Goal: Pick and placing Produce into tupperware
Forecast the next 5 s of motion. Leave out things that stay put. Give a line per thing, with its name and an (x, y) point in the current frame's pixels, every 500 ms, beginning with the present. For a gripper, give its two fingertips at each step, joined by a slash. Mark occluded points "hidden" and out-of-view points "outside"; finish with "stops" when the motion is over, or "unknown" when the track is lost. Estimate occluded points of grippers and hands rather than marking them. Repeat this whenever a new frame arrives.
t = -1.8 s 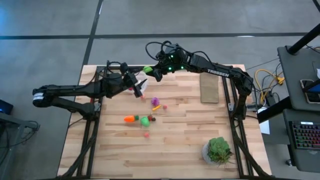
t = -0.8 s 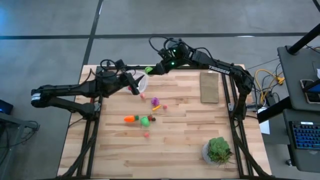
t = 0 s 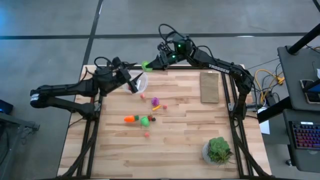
light green toy cabbage: (147, 66) (147, 67) (147, 67) (147, 67) (148, 66) (148, 66) (149, 65) (149, 65) (149, 65) (148, 65) (159, 74)
small pink toy peach: (165, 107) (165, 107) (165, 107) (165, 107) (165, 107) (165, 107) (165, 107) (165, 107) (165, 107) (165, 107) (169, 113)
robot's left gripper: (137, 63)/(142, 71) (138, 66)/(142, 74) (138, 64)/(142, 72) (141, 69)/(146, 75) (139, 65)/(145, 71) (142, 64)/(148, 71) stops

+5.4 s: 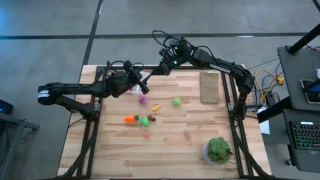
light green toy cabbage: (177, 102) (198, 97) (193, 95) (188, 92) (184, 90) (182, 88) (180, 87) (179, 86) stops
purple toy onion: (143, 100) (135, 102) stops
small pink toy peach: (186, 136) (166, 163) (155, 161) (145, 159) (137, 157) stops
small pink toy peach: (141, 96) (133, 98) stops
robot's left gripper: (147, 67)/(151, 73) (146, 74)/(149, 80) stops
robot's right gripper: (151, 74)/(152, 73) (194, 94)/(198, 88) (194, 96)/(199, 89) (188, 100)/(195, 93) (184, 97)/(190, 90) (177, 91)/(183, 84) (174, 89)/(179, 82) (175, 90)/(181, 83) (175, 90)/(181, 83) (175, 89)/(179, 84) (173, 90)/(178, 84)

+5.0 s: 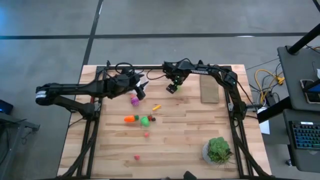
light green toy cabbage: (177, 87) (176, 87) (177, 88) (179, 88) (179, 88) (178, 89) (178, 89) (178, 89) (178, 89) (177, 87) (165, 82)
robot's left gripper: (144, 75)/(147, 80) (129, 71)/(134, 76) (131, 73)/(135, 78) (130, 74)/(134, 79) (130, 74)/(134, 79) (130, 75)/(134, 81) (129, 75)/(133, 81) (129, 75)/(133, 81) (129, 75)/(133, 81) (129, 75)/(133, 81) (121, 73)/(125, 78)
robot's right gripper: (173, 90)/(178, 84) (162, 81)/(166, 76) (172, 86)/(178, 79) (175, 90)/(180, 83) (174, 92)/(181, 87) (175, 92)/(183, 87) (174, 92)/(181, 86) (174, 92)/(181, 86) (175, 91)/(180, 87) (174, 90)/(179, 86) (159, 85)/(165, 81)

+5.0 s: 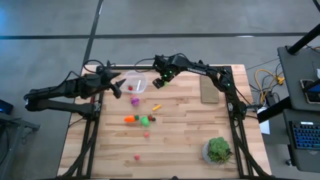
light green toy cabbage: (165, 82) (153, 78) (148, 79) (144, 80) (142, 80) (141, 80) (140, 80) (140, 80) (140, 80) (139, 79) (134, 79)
robot's left gripper: (121, 73)/(125, 78) (112, 74)/(116, 79) (119, 84)/(123, 88) (125, 82)/(128, 87) (130, 81)/(135, 88) (135, 78)/(141, 87) (135, 74)/(141, 82) (137, 74)/(143, 83) (138, 74)/(142, 80) (137, 74)/(141, 81) (133, 76)/(137, 82)
robot's right gripper: (159, 85)/(165, 81) (146, 80)/(151, 78) (143, 81)/(148, 79) (139, 80)/(144, 79) (139, 81)/(143, 80) (136, 80)/(140, 79) (136, 80)/(139, 80) (136, 81)/(139, 81) (136, 81)/(139, 80) (137, 83)/(141, 82) (149, 78)/(154, 77)

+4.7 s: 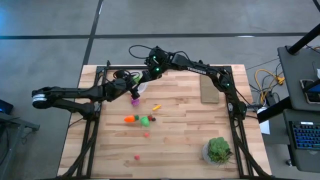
light green toy cabbage: (138, 78) (132, 79) (130, 78) (129, 77) (128, 76) (128, 78) (129, 80) stops
robot's left gripper: (136, 75)/(140, 81) (132, 77)/(136, 83) (130, 81)/(134, 85) (128, 78)/(132, 82) (126, 76)/(130, 82) (124, 75)/(128, 82) (126, 82)/(129, 89) (124, 85)/(128, 93) (126, 94)/(126, 102) (128, 97)/(128, 102) (130, 97)/(130, 101)
robot's right gripper: (139, 82)/(144, 81) (154, 78)/(160, 75) (161, 83)/(167, 80) (163, 92)/(169, 86) (164, 94)/(170, 88) (164, 94)/(170, 88) (164, 95)/(169, 88) (164, 97)/(169, 90) (165, 100)/(170, 93) (167, 103)/(171, 96) (161, 100)/(163, 91)

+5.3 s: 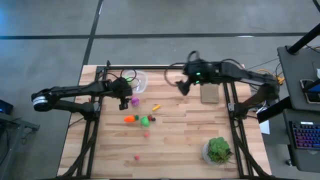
robot's right gripper: (176, 82)/(182, 74) (186, 98)/(186, 89) (196, 101)/(195, 92) (205, 103)/(203, 95) (198, 106)/(199, 99) (197, 110)/(198, 103) stops

